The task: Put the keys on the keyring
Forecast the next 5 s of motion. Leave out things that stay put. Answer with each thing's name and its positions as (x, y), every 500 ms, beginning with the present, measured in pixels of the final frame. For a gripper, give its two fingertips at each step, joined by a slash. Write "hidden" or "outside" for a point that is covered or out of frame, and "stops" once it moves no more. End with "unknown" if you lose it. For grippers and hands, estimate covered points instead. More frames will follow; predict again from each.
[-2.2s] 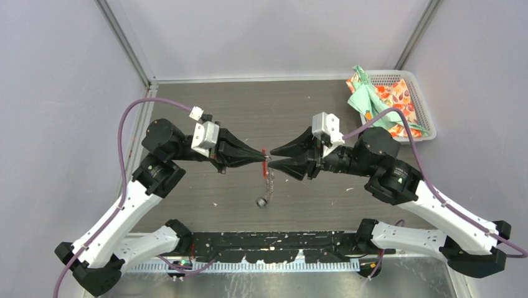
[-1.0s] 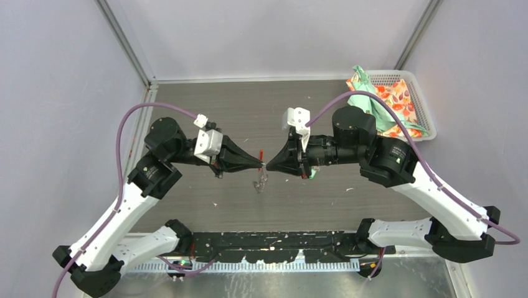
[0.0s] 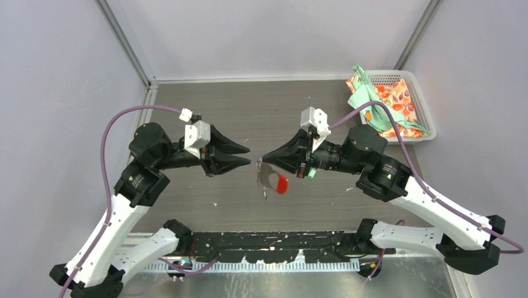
metal keyring holder with red handle: (271, 178) (253, 216) (245, 232) (245, 232) (245, 232) (245, 232) (245, 232) (245, 232) (245, 232) (242, 235) (239, 208)
robot's left gripper: (250, 151)/(251, 159) (255, 154)/(255, 158) (216, 128)/(223, 137) (202, 147)/(211, 156) (201, 152)/(211, 162) stops
robot's right gripper: (263, 156)/(263, 156) (263, 163)/(265, 155) (248, 204)/(255, 187) (229, 225)/(227, 208) (231, 208)/(226, 196) (228, 212)/(224, 205) (228, 219)/(223, 212) (228, 220)/(225, 216) (232, 217)/(228, 212) (229, 218)/(228, 216) (232, 205)/(232, 205)

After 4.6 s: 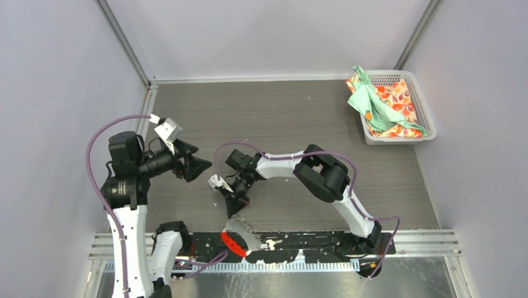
metal keyring holder with red handle: (241, 236) (239, 197) (243, 153) (250, 182) (262, 182) (266, 186) (243, 191) (247, 189) (278, 176) (259, 180) (264, 178)
robot's left gripper: (199, 149)/(211, 161) (204, 153)/(214, 165) (229, 152)/(233, 169) (246, 163)/(246, 175) (247, 170)/(247, 177) (249, 175)/(249, 181) (250, 178)/(250, 178) (257, 175)/(257, 176) (265, 164)/(265, 164) stops
robot's right gripper: (229, 217)/(229, 217) (235, 189)/(235, 189) (245, 158)/(245, 158) (250, 174)/(250, 174) (252, 175)/(252, 175) (251, 177)/(251, 177) (251, 178)/(251, 178) (253, 176)/(255, 166) (276, 167)/(278, 154) (264, 162)/(265, 159) (267, 163)/(267, 162)

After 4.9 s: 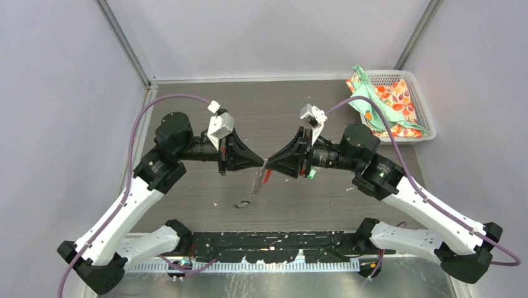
metal keyring holder with red handle: (262, 178) (275, 180) (268, 182) (263, 188) (273, 188) (272, 191) (271, 189) (269, 191) (267, 193) (274, 190) (270, 179)
robot's left gripper: (263, 162)/(263, 162) (263, 162)/(263, 163) (259, 165)/(258, 175) (263, 166)/(262, 175) (265, 174)/(264, 180) (265, 176)/(265, 176) (260, 178)/(260, 179) (261, 179)/(261, 179) (264, 181)/(264, 182) (270, 176)/(270, 177) (272, 168)/(272, 168)
robot's right gripper: (266, 164)/(267, 160) (269, 164)/(269, 164) (272, 171)/(272, 171) (273, 176)/(273, 176) (269, 176)/(269, 176) (267, 177)/(267, 177) (288, 172)/(291, 160) (290, 160)/(294, 148) (283, 171)/(285, 154) (287, 179)/(286, 159) (285, 165)/(286, 150)

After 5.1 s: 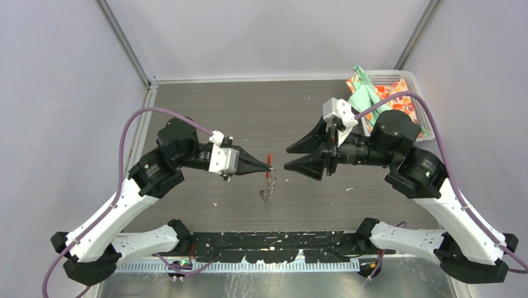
robot's right gripper: (284, 164)/(286, 150) (279, 169)/(280, 157) (272, 171)/(273, 164) (272, 168)/(272, 168) (269, 164)/(269, 164) (265, 160)/(265, 160) (263, 164)/(263, 164) (270, 171)/(271, 158) (270, 171)/(272, 159) (269, 169)/(270, 160) (266, 167)/(266, 163)

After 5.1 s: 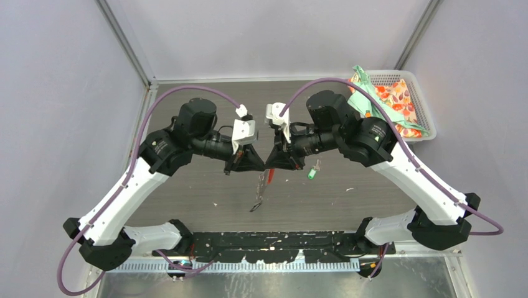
metal keyring holder with red handle: (265, 183) (264, 182) (264, 167) (266, 170) (261, 176) stops
robot's left gripper: (265, 167)/(265, 168) (266, 163)/(266, 172) (259, 161)/(259, 171) (259, 153)/(259, 163) (256, 155)/(255, 158) (258, 158)/(256, 164) (257, 160)/(256, 163) stops
robot's right gripper: (265, 166)/(266, 165) (266, 166)/(266, 166) (262, 152)/(262, 152) (265, 150)/(265, 150) (264, 156)/(264, 156) (260, 156)/(260, 156) (259, 156)/(259, 156) (260, 159)/(260, 159) (266, 161)/(267, 152) (262, 165)/(263, 155) (260, 164)/(260, 161)

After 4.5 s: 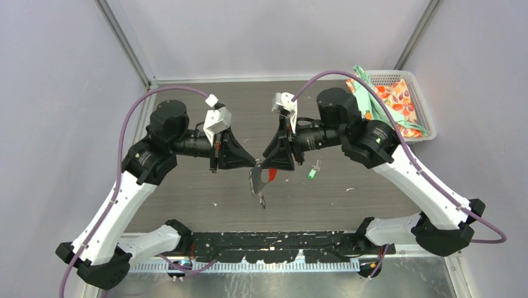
robot's left gripper: (256, 163)/(256, 163) (256, 162)/(256, 163) (256, 161)/(256, 161) (256, 158)/(256, 166) (249, 166)/(249, 171) (260, 177)/(259, 180) (260, 170)/(260, 172) (263, 173)/(262, 176) (262, 171)/(262, 176) (262, 174)/(262, 175) (255, 176)/(255, 177)
robot's right gripper: (262, 165)/(263, 155) (260, 164)/(260, 161) (258, 160)/(258, 160) (262, 161)/(262, 161) (268, 166)/(268, 166) (266, 165)/(266, 165) (265, 165)/(265, 165) (263, 164)/(263, 164) (262, 168)/(262, 168) (263, 171)/(263, 171) (273, 175)/(273, 164)

